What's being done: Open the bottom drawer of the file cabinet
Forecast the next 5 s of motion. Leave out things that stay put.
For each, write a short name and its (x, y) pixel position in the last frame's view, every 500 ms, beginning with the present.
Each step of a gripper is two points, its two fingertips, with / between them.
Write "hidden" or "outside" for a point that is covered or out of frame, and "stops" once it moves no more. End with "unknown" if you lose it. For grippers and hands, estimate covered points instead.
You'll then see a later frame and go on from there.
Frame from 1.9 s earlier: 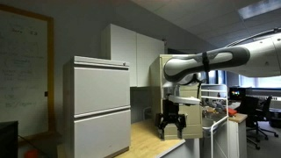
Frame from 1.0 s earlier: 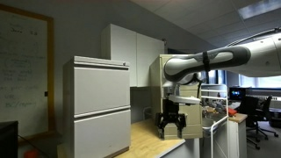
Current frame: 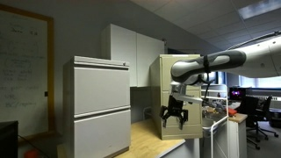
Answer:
gripper: (180, 129)/(165, 127) (184, 122)/(170, 119) (187, 123)/(175, 118) (190, 121)/(179, 115) (191, 121)/(181, 115) (192, 120)/(184, 113) (191, 123)/(183, 117) (187, 120)/(182, 117) (182, 119)/(180, 117) stops

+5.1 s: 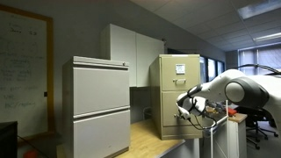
beige file cabinet drawer: (181, 108) (183, 110) (184, 111) (187, 113) (189, 116) (192, 117) (194, 119) (195, 120) stops
gripper: (181, 119)/(179, 116) (182, 120)/(180, 117) (185, 122)/(183, 120) (188, 125)/(187, 123) (191, 128)/(190, 125) (194, 131)/(193, 128) (198, 137)/(196, 130) (203, 148)/(198, 132) stops

